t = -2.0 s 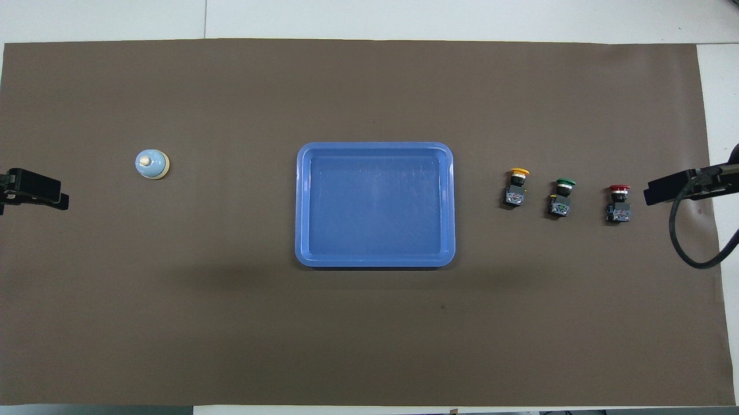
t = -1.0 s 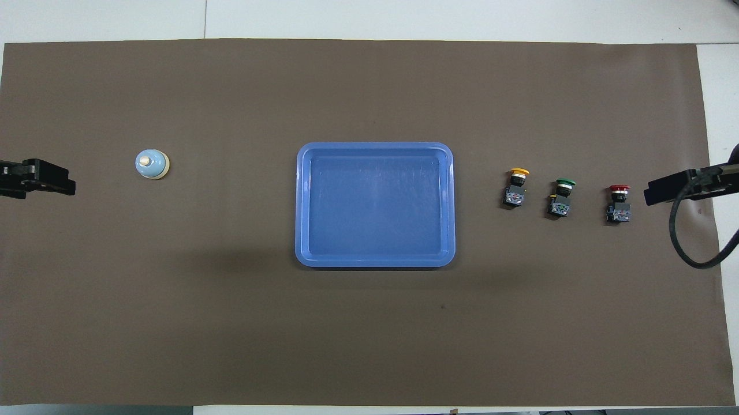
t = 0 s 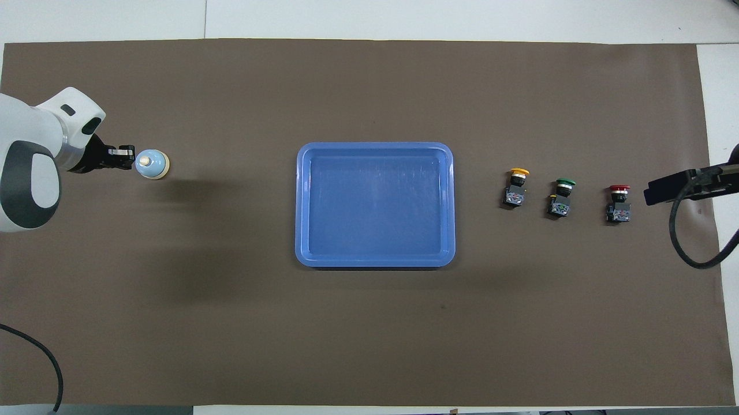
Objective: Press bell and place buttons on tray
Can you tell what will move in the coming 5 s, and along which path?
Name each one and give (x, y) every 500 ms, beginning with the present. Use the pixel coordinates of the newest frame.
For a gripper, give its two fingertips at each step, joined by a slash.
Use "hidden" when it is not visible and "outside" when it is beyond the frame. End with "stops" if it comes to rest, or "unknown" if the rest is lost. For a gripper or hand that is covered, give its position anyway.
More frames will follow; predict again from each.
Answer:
robot's left gripper: (125, 161)/(125, 161) (137, 148)/(136, 148) (138, 152)/(138, 152) (140, 153)/(140, 153) (109, 141)/(102, 142) (65, 145)/(11, 152) (62, 167)/(3, 174) (63, 167)/(4, 175) (70, 184)/(12, 191) stops
robot's right gripper: (714, 188)/(651, 197) (714, 188)/(651, 197) (714, 188)/(651, 197) (714, 188)/(651, 197) (714, 188)/(651, 197) (717, 189)/(654, 197) (716, 195)/(653, 203) (652, 208)/(594, 212) (587, 207)/(538, 205) (553, 199)/(511, 193) (541, 195)/(502, 190)

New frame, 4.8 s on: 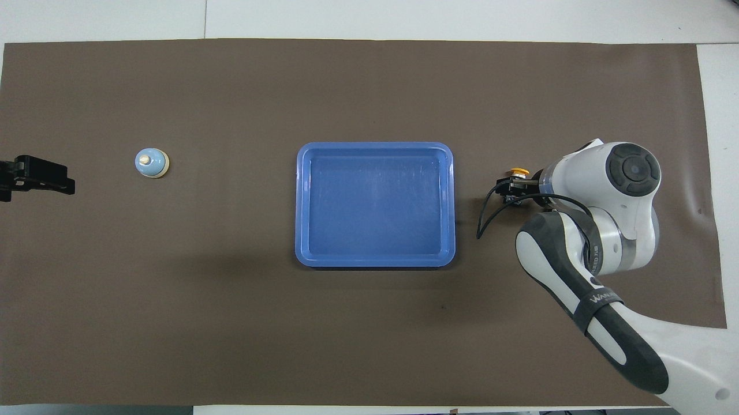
yellow push button: (516, 188) (516, 188) (518, 188) (507, 189) (458, 192) hidden hidden (420, 202) stops
robot's right gripper: (544, 195)/(504, 190) (537, 197)/(501, 192) (525, 195)/(508, 192) (522, 186)/(505, 184) (468, 184)/(449, 182) (427, 203)/(409, 202) (428, 208)/(411, 206) (436, 210)/(405, 206) (475, 194)/(432, 184) (562, 177)/(517, 169) (584, 196)/(543, 186)

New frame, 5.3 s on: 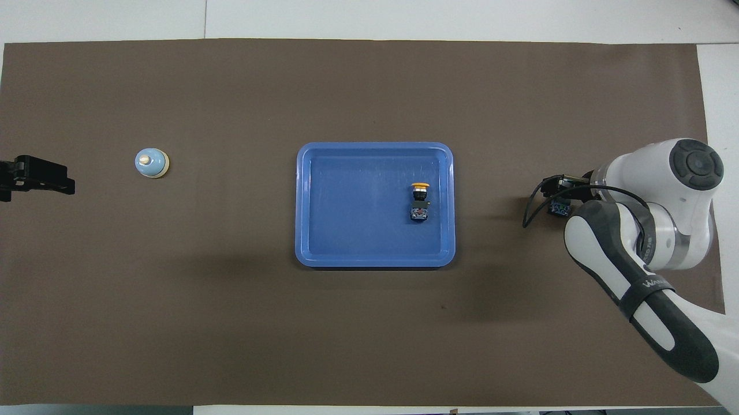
green push button: (561, 198) (561, 198) (551, 194) (505, 181) (427, 189) (394, 194) hidden (391, 204) stops
robot's right gripper: (587, 202)/(547, 192) (572, 203)/(544, 195) (564, 200)/(547, 196) (514, 178)/(495, 175) (430, 198)/(411, 196) (405, 202)/(387, 200) (399, 205)/(381, 203) (415, 203)/(376, 196) (480, 179)/(436, 167) (576, 168)/(530, 159) (641, 187)/(596, 180)

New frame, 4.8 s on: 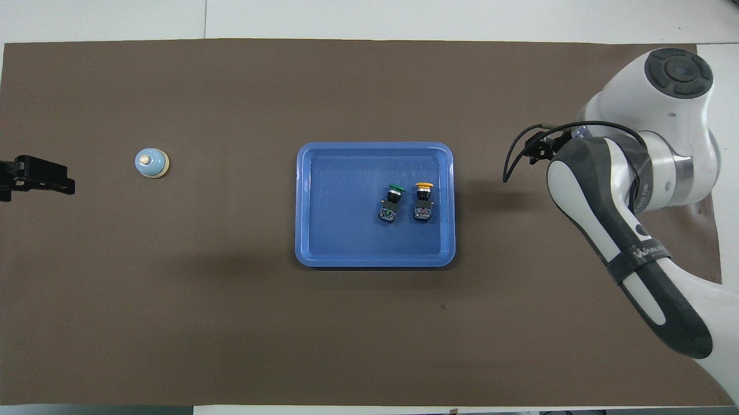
red push button: hidden (619, 204) (619, 204) (619, 204) (615, 200) (561, 182) (489, 178) hidden hidden (349, 209) (349, 209)
robot's right gripper: (620, 180)/(575, 173) (645, 193)/(602, 188) (640, 206)/(599, 200) (633, 209)/(605, 205) (625, 207)/(607, 204) (580, 184)/(561, 182) (468, 185)/(449, 182) (376, 203)/(357, 200) (358, 211)/(341, 208) (376, 207)/(340, 201) (460, 172)/(417, 156)

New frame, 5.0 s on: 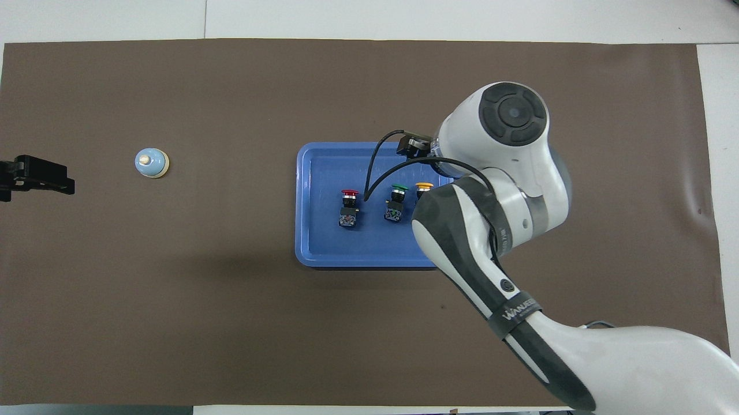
robot's left gripper: (66, 185)/(7, 192) (66, 185)/(7, 192) (66, 185)/(7, 192) (66, 185)/(7, 192) (66, 185)/(7, 192) (66, 184)/(7, 192) (68, 184)/(9, 192) (56, 195)/(50, 196) (104, 162)/(104, 162) (139, 149)/(138, 149) (139, 152)/(139, 152)
robot's right gripper: (456, 172)/(413, 157) (563, 163)/(514, 161) (646, 186)/(590, 187) (698, 201)/(635, 204) stops

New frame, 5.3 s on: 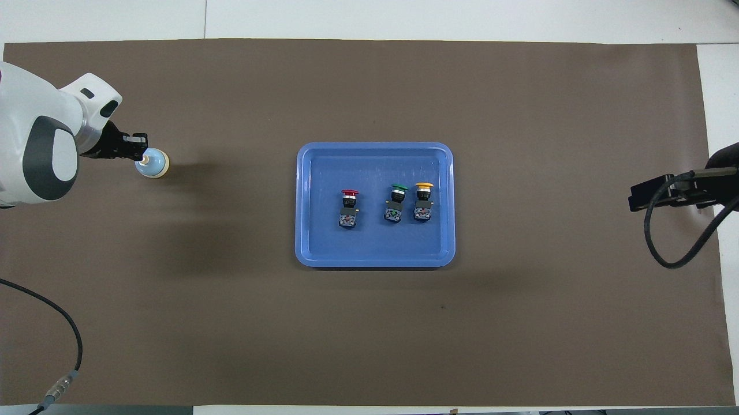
robot's left gripper: (139, 154)/(139, 154) (143, 156)/(143, 156) (140, 156)/(140, 156) (84, 150)/(82, 150) (56, 164)/(20, 171) (40, 188)/outside (35, 202)/outside (30, 204)/outside stops
robot's right gripper: (697, 200)/(634, 203) (697, 200)/(634, 203) (697, 200)/(634, 203) (697, 200)/(634, 203) (697, 200)/(634, 203) (697, 202)/(635, 205) (686, 200)/(624, 205) (608, 194)/(553, 195) (506, 187)/(461, 183) (463, 194)/(420, 189) (514, 176)/(468, 171)

